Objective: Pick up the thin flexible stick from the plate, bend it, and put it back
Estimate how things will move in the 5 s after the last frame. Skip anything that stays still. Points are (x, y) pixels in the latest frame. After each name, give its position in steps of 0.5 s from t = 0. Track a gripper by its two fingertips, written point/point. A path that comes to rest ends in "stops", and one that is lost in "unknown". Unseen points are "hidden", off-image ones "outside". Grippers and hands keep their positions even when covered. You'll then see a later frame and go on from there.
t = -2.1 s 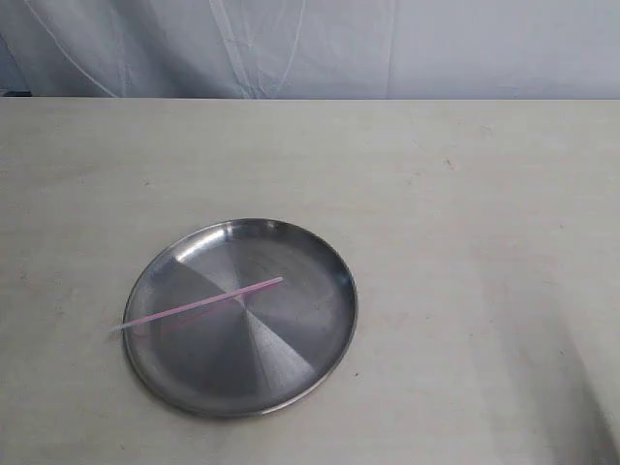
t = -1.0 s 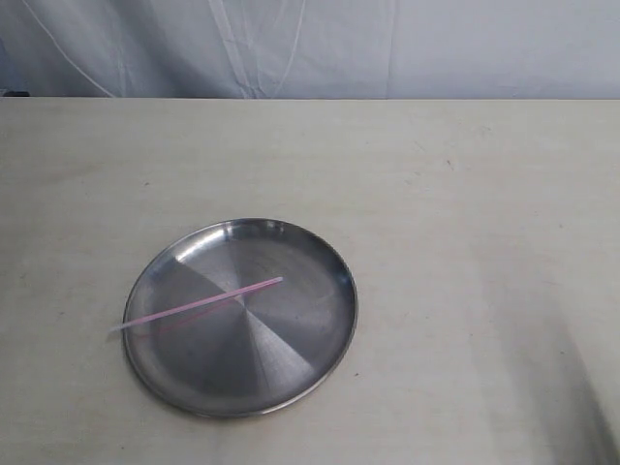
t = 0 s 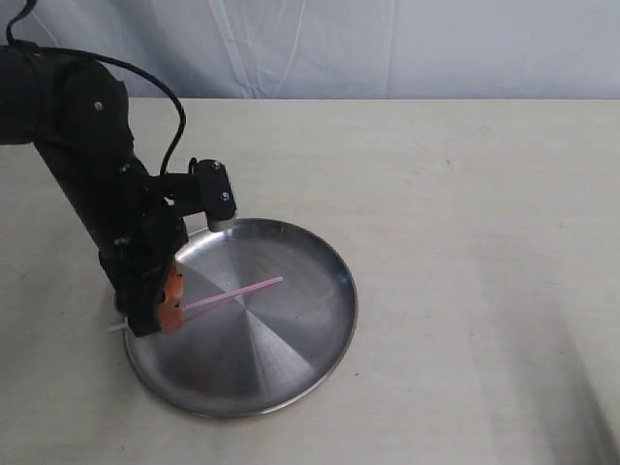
thin pink glow stick: (197, 304) (197, 304) (202, 308) (207, 311) (224, 301) (258, 270) (292, 239) (320, 215) (327, 204) (335, 193) (341, 187)
robot's left gripper: (170, 285)/(174, 329) (173, 296)/(176, 339) (168, 302)/(170, 344) (166, 322)/(167, 328) (190, 312)/(192, 316) (232, 258)/(234, 262) (261, 253)/(263, 257) (298, 254)/(300, 258) (313, 244)/(315, 247) (323, 230)/(325, 233) (322, 236)/(324, 240)
robot's right gripper: outside outside outside outside outside outside outside outside (462, 81)/(472, 110) (358, 94)/(388, 117) (357, 108)/(359, 110)

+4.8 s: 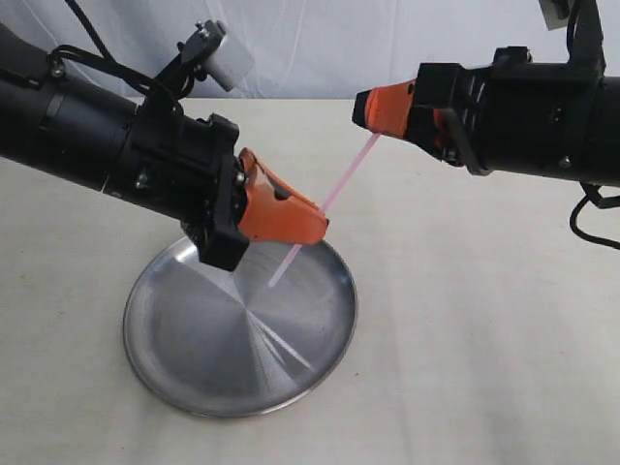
thin pink glow stick: (339, 187) (345, 188) (345, 177) (352, 146) (362, 126) (371, 134) (374, 149) (372, 153) (359, 160) (353, 155) (348, 149)
robot's left gripper: (324, 230)/(326, 233) (317, 249)/(321, 262) (300, 248)/(310, 267) (306, 254)/(307, 257) (318, 252)/(319, 256) (333, 248)/(334, 252) (339, 245)/(340, 249) (351, 228)/(352, 231) (357, 212)/(359, 216) (351, 186)/(353, 189) (343, 166)/(345, 169)
robot's right gripper: (355, 105)/(369, 112) (355, 111)/(357, 112) (352, 108)/(354, 109) (344, 70)/(347, 72) (354, 70)/(357, 71) (369, 79)/(371, 79) (362, 109)/(364, 110) (362, 118)/(364, 118) (337, 138)/(340, 137) (333, 146)/(336, 146) (323, 154)/(325, 154)

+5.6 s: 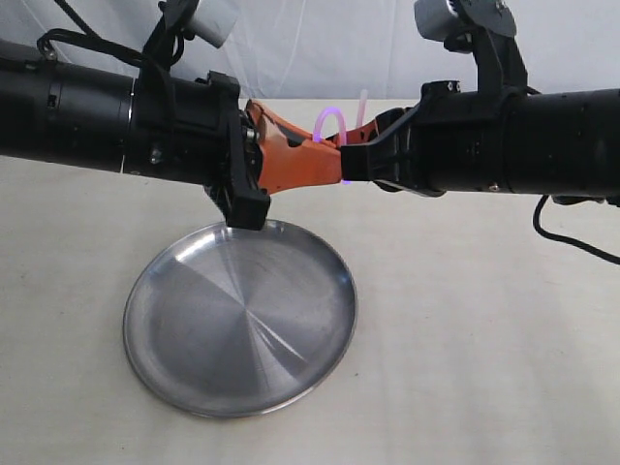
thin pink glow stick: (343, 141) (341, 144) (333, 152) (323, 163) (316, 168) (322, 169) (331, 192) (303, 256) (261, 316) (254, 329) (254, 329)
robot's left gripper: (343, 166)/(345, 169) (345, 168)/(347, 171) (346, 184)/(348, 187) (342, 188)/(344, 191) (311, 195)/(313, 198) (302, 205)/(306, 210) (235, 267)/(258, 308) (158, 329)/(159, 329) (115, 300)/(116, 301) (33, 34)/(34, 34) (35, 44)/(36, 45)
robot's right gripper: (320, 151)/(323, 151) (316, 155)/(319, 154) (305, 167)/(307, 166) (306, 166)/(309, 165) (315, 150)/(318, 149) (328, 136)/(331, 136) (369, 122)/(371, 121) (300, 174)/(303, 173) (248, 216)/(288, 212) (318, 140)/(318, 140) (389, 166)/(389, 166)

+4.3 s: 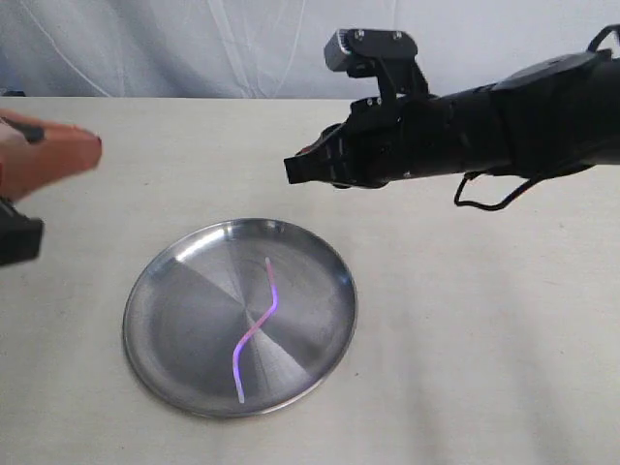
robot's left gripper: (98, 164)/(99, 165) (28, 26)/(29, 26) (35, 44)/(36, 45) (35, 44)/(36, 45) (35, 44)/(36, 45) (35, 44)/(36, 45) (35, 44)/(36, 45) (35, 44)/(36, 45) outside outside outside
robot's right gripper: (294, 171)/(296, 171) (379, 154)/(379, 154) (418, 128)/(418, 128) outside outside outside outside stops

